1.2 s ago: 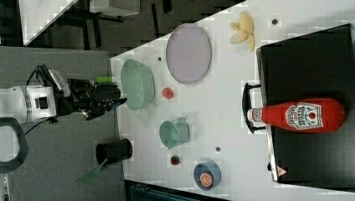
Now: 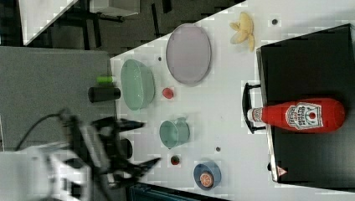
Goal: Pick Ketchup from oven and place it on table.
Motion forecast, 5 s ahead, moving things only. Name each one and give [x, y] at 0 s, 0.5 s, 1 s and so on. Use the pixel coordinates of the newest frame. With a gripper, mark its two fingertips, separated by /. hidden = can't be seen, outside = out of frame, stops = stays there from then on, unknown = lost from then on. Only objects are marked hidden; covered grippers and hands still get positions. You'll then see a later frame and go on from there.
red ketchup bottle: [300, 115] [300, 115] [300, 115] [301, 115] [303, 115] [299, 114] [259, 101] [213, 105] [171, 111] [152, 116] [175, 116]
black robot gripper: [146, 124]/[161, 159] [206, 111]/[216, 147] [266, 98]/[271, 135] [287, 96]/[289, 132] [296, 98]/[296, 132] [295, 98]/[295, 130] [255, 87]/[256, 120] [209, 94]/[215, 119] [166, 103]/[176, 121] [144, 107]/[157, 121] [160, 104]/[172, 119]

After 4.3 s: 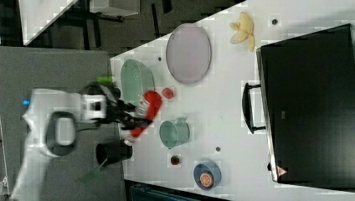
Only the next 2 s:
red ketchup bottle: [144, 115] [167, 116] [190, 116] [210, 116] [207, 114]
black robot gripper: [139, 108]/[152, 122] [154, 105]/[167, 120] [169, 101]/[182, 118] [175, 97]/[187, 115] [120, 92]/[137, 115]

